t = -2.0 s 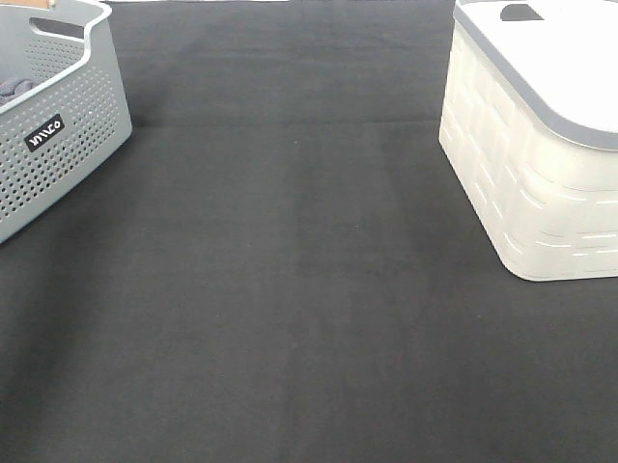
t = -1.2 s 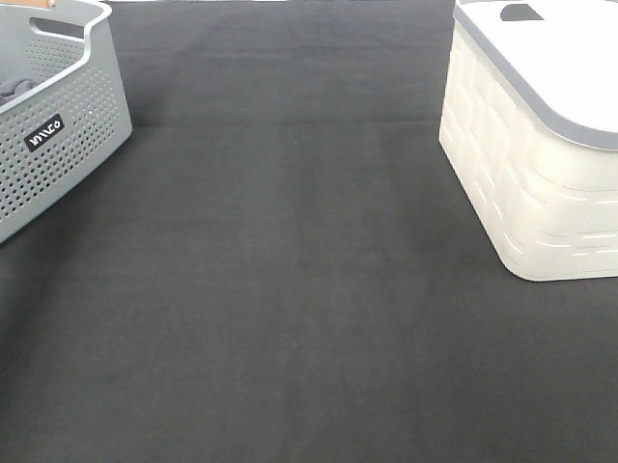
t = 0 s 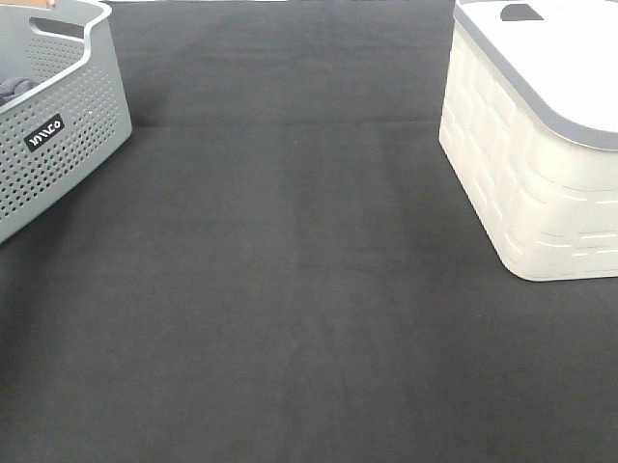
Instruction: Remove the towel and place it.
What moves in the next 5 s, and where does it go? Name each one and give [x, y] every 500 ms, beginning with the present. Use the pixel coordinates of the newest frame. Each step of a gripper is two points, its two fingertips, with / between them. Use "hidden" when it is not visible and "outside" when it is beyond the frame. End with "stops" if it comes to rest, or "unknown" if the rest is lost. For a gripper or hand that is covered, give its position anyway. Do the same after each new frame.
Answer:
gray-purple towel: hidden hidden hidden hidden hidden hidden [8, 39] [164, 12] [242, 47] [252, 79] [252, 111]

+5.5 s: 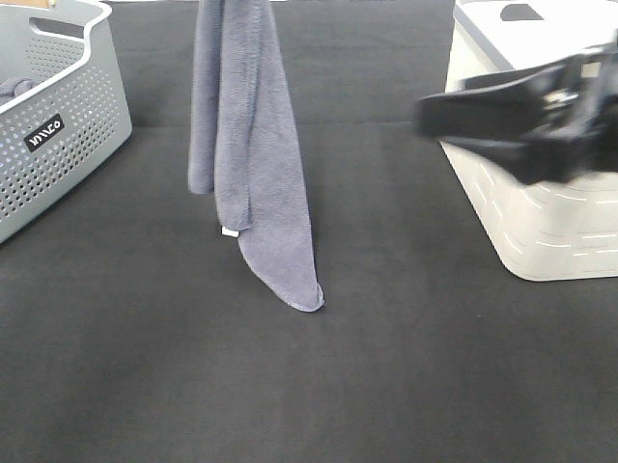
gray-purple towel: [253, 145] [265, 146] [277, 147] [279, 147] [278, 147] [276, 147] [267, 146] [254, 139] [261, 123] [269, 106] [272, 96]
right gripper: [419, 106]/[421, 129] [333, 159]/[348, 181] [247, 213]/[274, 232] [244, 220]/[262, 239] [250, 223]/[258, 240] [241, 228]/[248, 243] [245, 223]/[252, 240] [260, 214]/[267, 237] outside outside outside

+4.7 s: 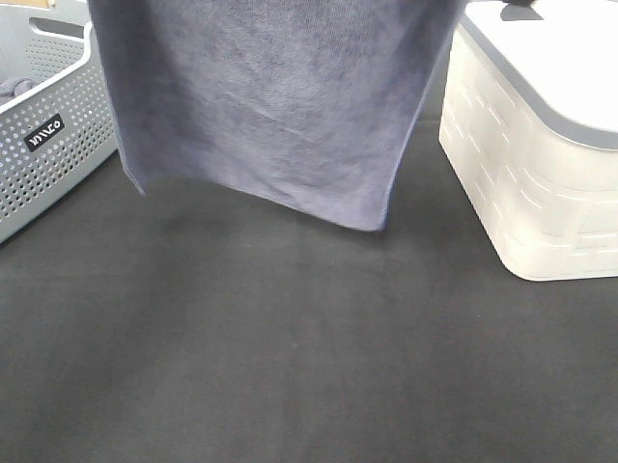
gray-purple towel: [272, 98] [277, 89] [294, 65] [282, 107] [270, 162] [260, 197] [262, 220] [262, 234] stops
left gripper: outside outside outside outside [159, 142]/[159, 154] [151, 225]/[151, 236] [152, 258]/[152, 270] [159, 261]/[159, 278] [171, 170]/[172, 191] outside outside
right gripper: outside outside outside outside [425, 233]/[440, 237] [429, 322]/[446, 325] [431, 368]/[449, 370] [430, 376]/[451, 384] [438, 278]/[471, 315] outside outside

